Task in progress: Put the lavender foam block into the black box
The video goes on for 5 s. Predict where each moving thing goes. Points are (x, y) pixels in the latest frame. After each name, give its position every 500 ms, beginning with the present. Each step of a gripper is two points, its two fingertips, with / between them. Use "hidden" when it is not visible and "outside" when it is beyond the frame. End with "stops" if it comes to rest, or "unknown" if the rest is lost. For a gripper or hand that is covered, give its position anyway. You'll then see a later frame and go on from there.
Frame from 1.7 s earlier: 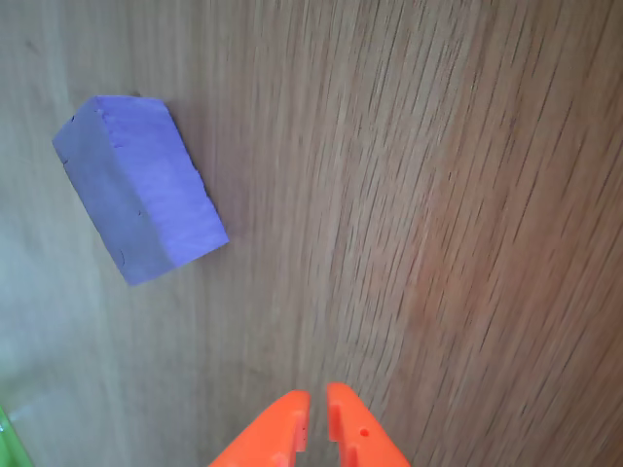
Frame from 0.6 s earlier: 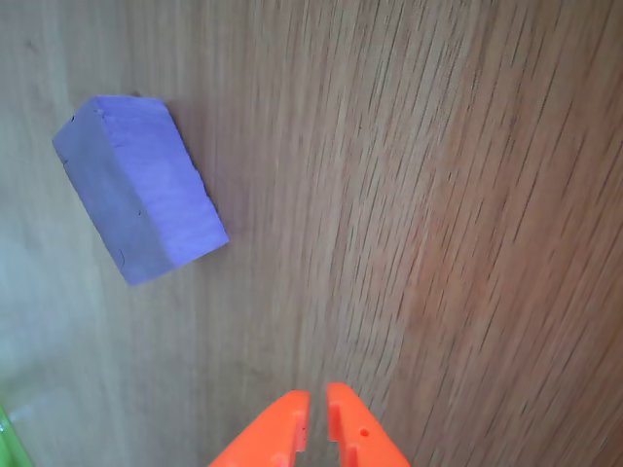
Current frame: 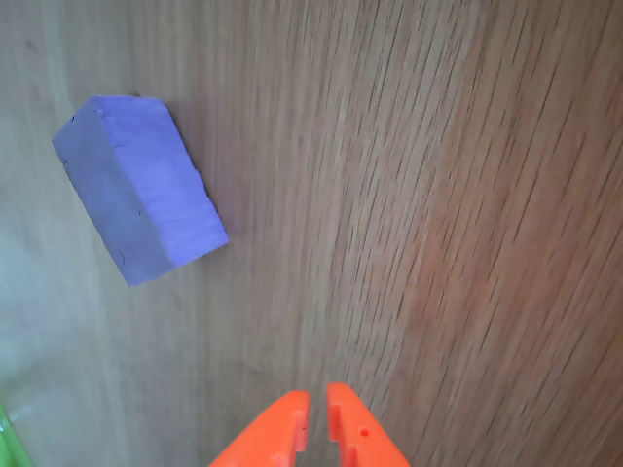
lavender foam block: (140, 185) (145, 187) (151, 188) (160, 196) (189, 226) (223, 214) (258, 202) (269, 235) (255, 325) (266, 372) (315, 318)
orange gripper: (302, 392)/(336, 384) (302, 392)/(336, 384) (302, 391)/(335, 384) (288, 390)/(335, 383) (216, 384)/(335, 382) (249, 387)/(335, 383) (283, 390)/(336, 384) (302, 393)/(335, 385) (300, 397)/(333, 389) stops

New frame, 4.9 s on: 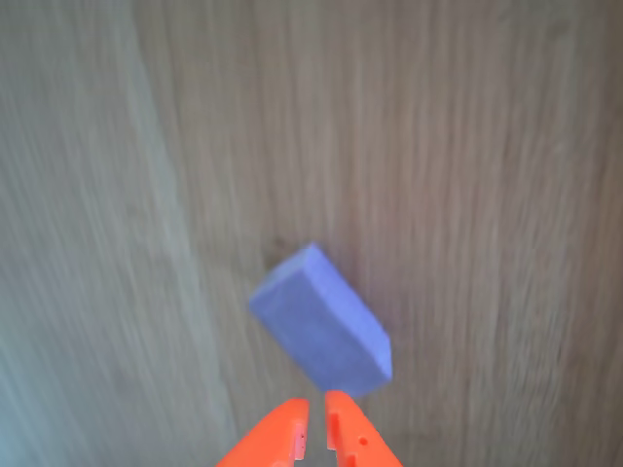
lavender foam block: (322, 321) (288, 305) (253, 289) (219, 273) (232, 284) (231, 288) (227, 312) (230, 370) (230, 431) (269, 443) (288, 444)
orange gripper: (301, 400)/(333, 392) (302, 398)/(335, 390) (303, 395)/(336, 388) (305, 393)/(338, 385) (158, 397)/(336, 386) (86, 401)/(336, 386) (75, 402)/(335, 386) (99, 399)/(335, 388) (146, 391)/(337, 386) (201, 390)/(339, 386) (224, 391)/(341, 387)

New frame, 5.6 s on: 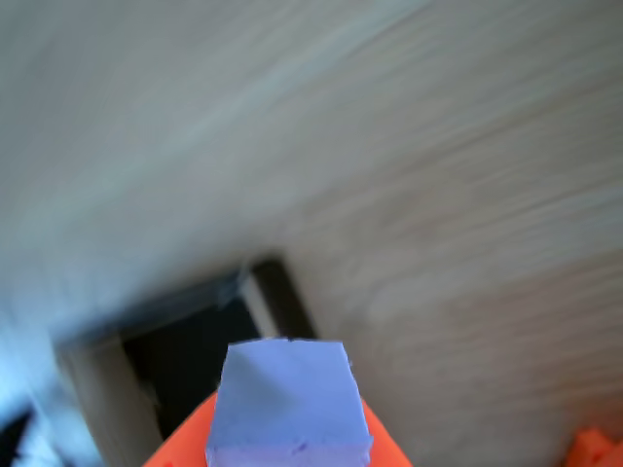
lavender foam block: (289, 446) (313, 368) (338, 290) hidden hidden hidden hidden hidden hidden hidden hidden
orange gripper: (225, 392)/(342, 387) (179, 393)/(338, 388) (134, 394)/(335, 388) (172, 392)/(334, 385) (230, 389)/(334, 382) (289, 386)/(334, 378) (301, 388)/(334, 380) (302, 391)/(335, 384) stops

